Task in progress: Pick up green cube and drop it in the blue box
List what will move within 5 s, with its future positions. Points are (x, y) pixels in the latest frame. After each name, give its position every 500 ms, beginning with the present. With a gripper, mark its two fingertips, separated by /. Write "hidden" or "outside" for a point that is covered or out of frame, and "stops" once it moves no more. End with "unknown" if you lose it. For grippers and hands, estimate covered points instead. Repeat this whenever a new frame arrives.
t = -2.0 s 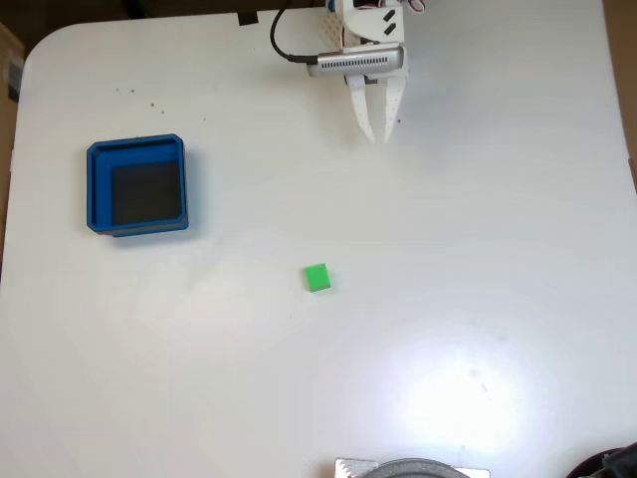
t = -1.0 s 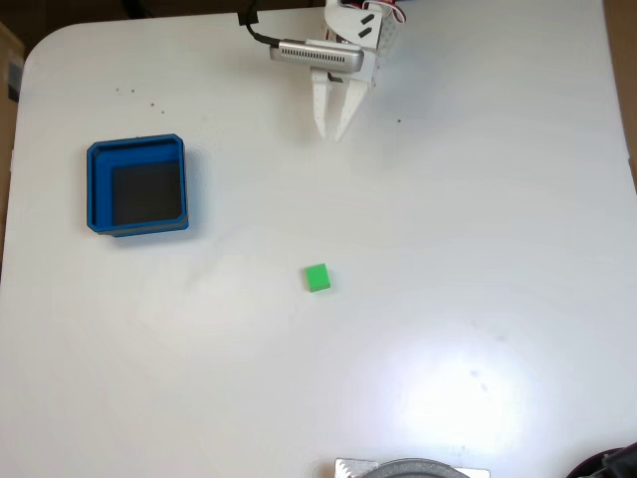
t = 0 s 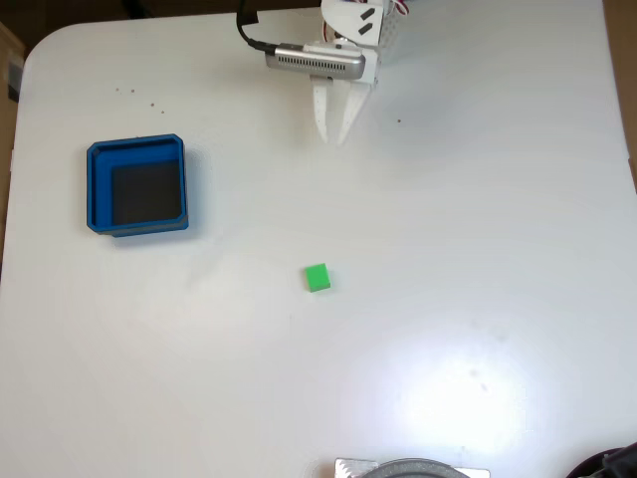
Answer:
white robot gripper: (326, 142)/(339, 145) (319, 163)/(332, 166) (314, 186)/(326, 189) (313, 186)/(326, 189) (307, 202)/(321, 206) (305, 220)/(319, 223) (310, 223)/(323, 224) (327, 234)/(340, 234) (331, 248)/(344, 248) (331, 250)/(345, 250) (329, 255)/(343, 255)

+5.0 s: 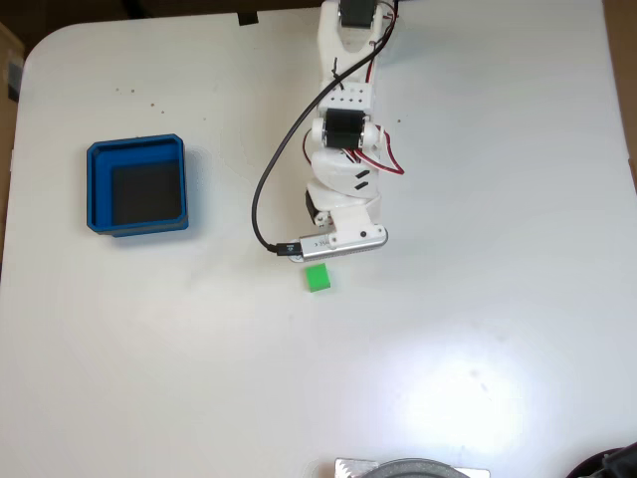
white robot gripper: (329, 255)/(343, 255) (324, 263)/(339, 263) (318, 270)/(335, 270) (311, 271)/(335, 270) (303, 273)/(335, 270) (301, 274)/(335, 270) (292, 272)/(326, 269) (290, 273)/(325, 270) (292, 274)/(327, 270) (295, 275)/(330, 271) (302, 278)/(336, 272)

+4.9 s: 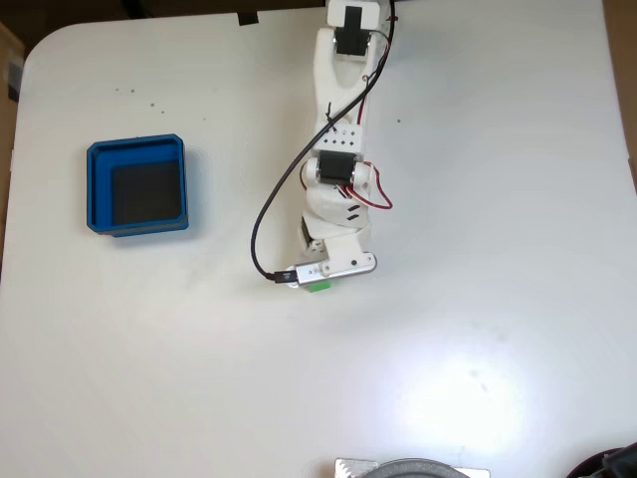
white robot gripper: (302, 278)/(335, 272) (302, 278)/(336, 272) (302, 279)/(336, 272) (299, 285)/(334, 280) (299, 287)/(333, 282) (300, 286)/(333, 280) (300, 286)/(333, 280) (303, 285)/(333, 280) (306, 285)/(333, 280) (308, 276)/(334, 272) (309, 263)/(336, 259)

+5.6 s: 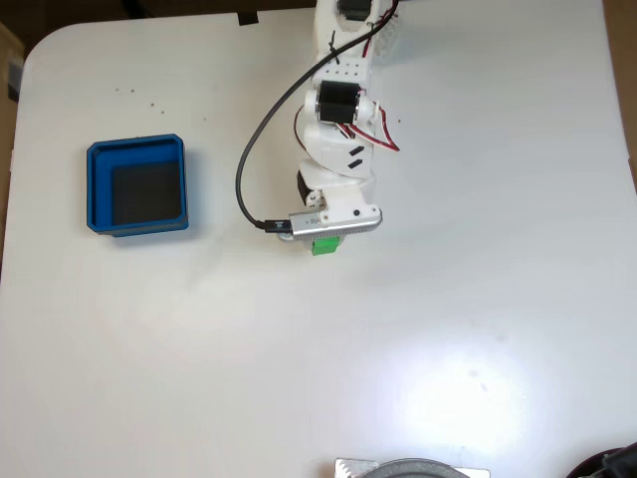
green cube: (324, 241) (308, 220) (234, 192) (180, 158) (153, 151) (129, 164) (124, 167) (123, 165) (130, 175) (135, 205) (136, 211)
white robot gripper: (311, 246)/(337, 244) (294, 224)/(322, 226) (222, 189)/(246, 202) (169, 153)/(187, 171) (143, 147)/(159, 166) (117, 160)/(132, 180) (113, 163)/(126, 182) (112, 161)/(124, 180) (111, 158)/(123, 178) (110, 154)/(123, 177) (92, 116)/(105, 143)

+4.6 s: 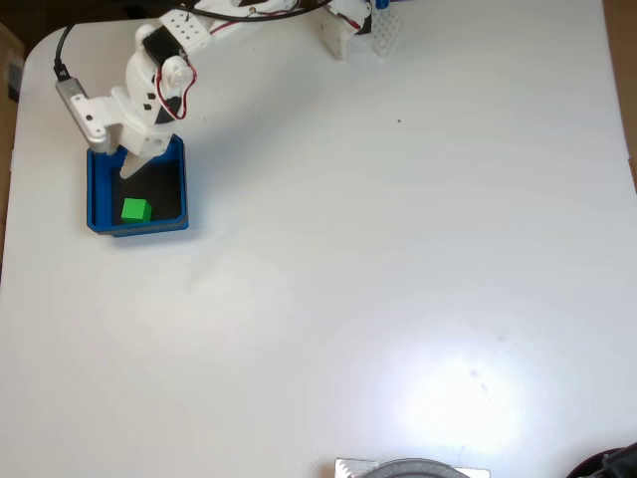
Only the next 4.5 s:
white robot gripper: (110, 153)/(122, 177) (103, 108)/(117, 134) (164, 75)/(181, 96) (226, 82)/(248, 99) (231, 86)/(252, 100) (237, 100)/(260, 113) (276, 120)/(305, 126) (319, 134)/(349, 135) (346, 135)/(370, 135) (374, 137)/(392, 135)

